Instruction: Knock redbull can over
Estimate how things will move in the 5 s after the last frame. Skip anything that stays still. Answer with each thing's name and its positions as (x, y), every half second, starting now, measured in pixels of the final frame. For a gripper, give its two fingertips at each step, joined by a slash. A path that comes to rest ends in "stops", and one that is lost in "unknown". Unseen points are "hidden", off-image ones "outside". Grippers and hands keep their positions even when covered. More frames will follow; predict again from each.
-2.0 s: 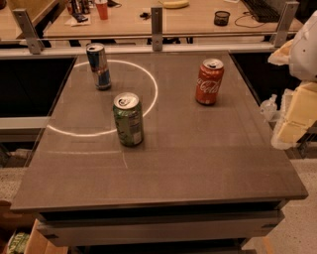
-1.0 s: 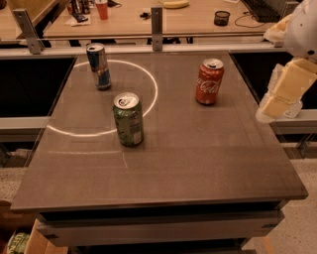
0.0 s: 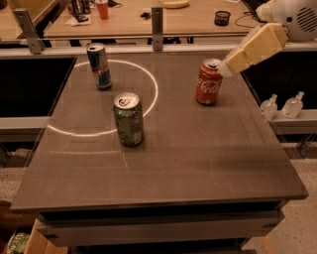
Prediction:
robot gripper: (223, 70)/(259, 12) (204, 60)/(243, 5) (190, 52)/(232, 1) (176, 58)/(221, 11) (160, 62)/(202, 20) (142, 65)/(179, 28) (131, 68)/(162, 33) (124, 71)/(153, 34) (114, 71)/(144, 34) (101, 71)/(127, 33) (96, 72)/(120, 35)

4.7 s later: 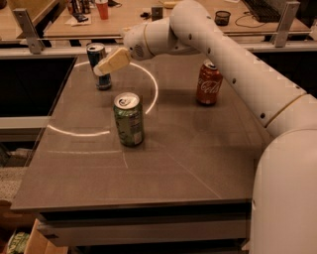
blue and silver Red Bull can: (99, 67) (99, 67) (99, 67) (99, 67) (99, 67) (99, 67) (98, 68) (98, 68) (104, 61) (110, 49) (116, 36)
robot gripper: (98, 71)/(123, 32) (95, 73)/(119, 36) (92, 75)/(117, 41) (89, 77)/(114, 45) (85, 80)/(106, 50) (82, 80)/(104, 51) (84, 76)/(100, 56) (89, 71)/(98, 59) (95, 65)/(104, 53) (103, 55)/(110, 42) (110, 45)/(115, 31)

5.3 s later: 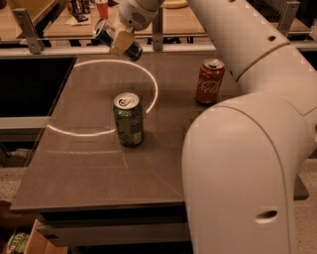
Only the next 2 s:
blue and silver Red Bull can: (118, 40) (132, 57) (140, 64) (141, 72) (139, 87)
robot gripper: (114, 53)/(119, 37) (130, 69)/(132, 53) (139, 77)/(140, 60) (140, 85)/(141, 68) (137, 99)/(139, 83)

